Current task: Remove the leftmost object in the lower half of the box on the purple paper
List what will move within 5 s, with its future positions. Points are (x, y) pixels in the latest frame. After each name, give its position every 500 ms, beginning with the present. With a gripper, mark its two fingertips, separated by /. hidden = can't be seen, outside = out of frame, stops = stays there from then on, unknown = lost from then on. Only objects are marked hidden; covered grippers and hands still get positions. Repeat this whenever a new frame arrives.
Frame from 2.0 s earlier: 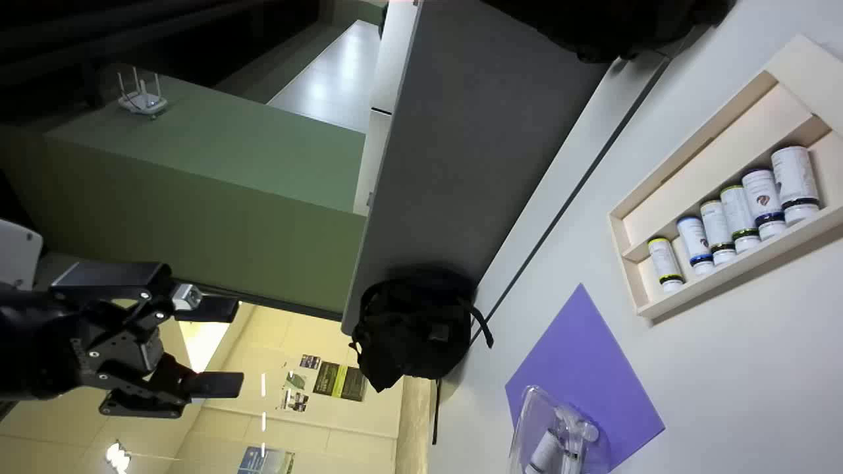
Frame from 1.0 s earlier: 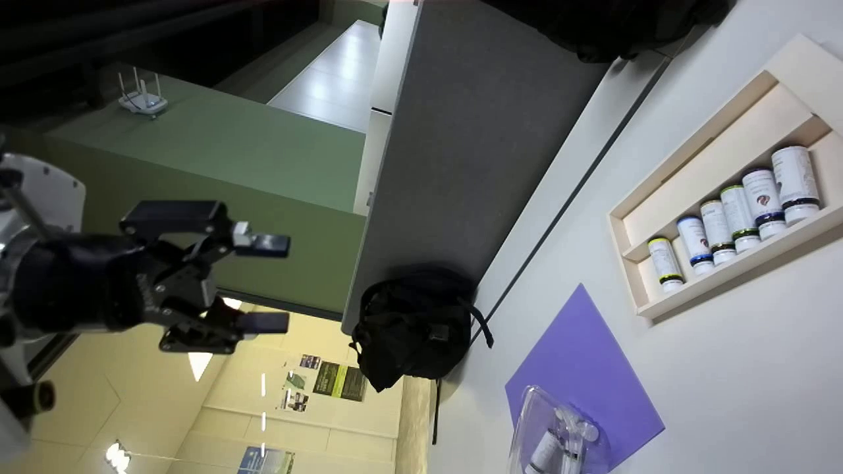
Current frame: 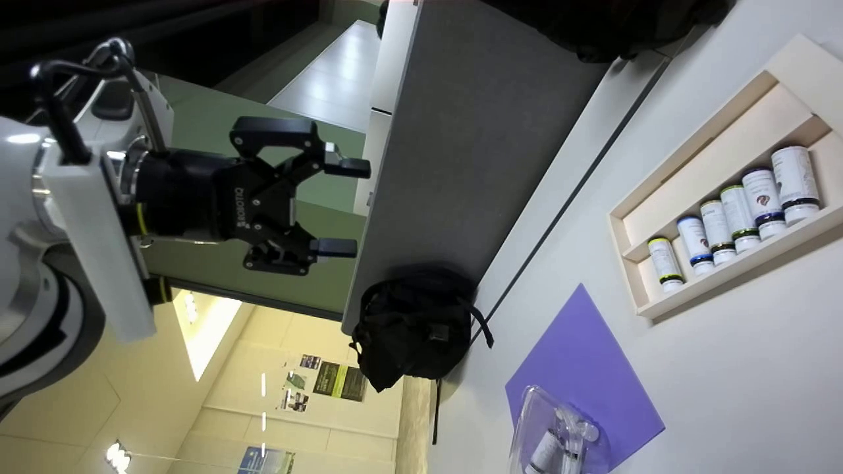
gripper: (367, 168)/(355, 244) (540, 147)/(506, 216) (590, 154)/(551, 221) (578, 162)/(542, 225) (598, 196)/(564, 248) (697, 187)/(645, 243) (729, 183)/(669, 238) (700, 203)/(647, 255) (698, 216)/(646, 267) (698, 219)/(660, 267) (685, 223)/(654, 270)

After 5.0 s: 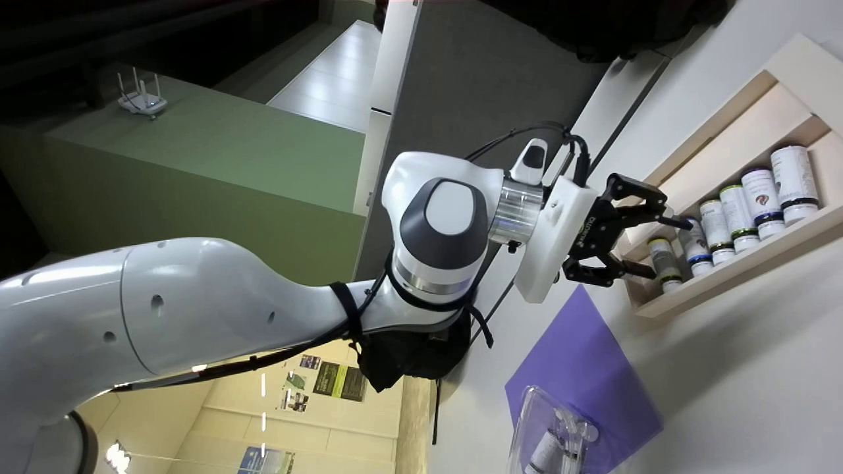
white bottle with yellow band: (665, 263) (666, 262) (666, 257) (666, 256) (666, 256) (666, 255) (666, 254) (655, 254) (603, 249) (562, 253) (569, 292)
gripper: (685, 223)/(654, 270) (679, 231)/(655, 267) (672, 234)/(654, 263) (669, 222)/(636, 272) (658, 238)/(642, 264) (667, 229)/(640, 270) (677, 222)/(643, 273) (674, 234)/(656, 261) (658, 231)/(644, 252) (552, 243)/(542, 261) (549, 309)/(540, 321)

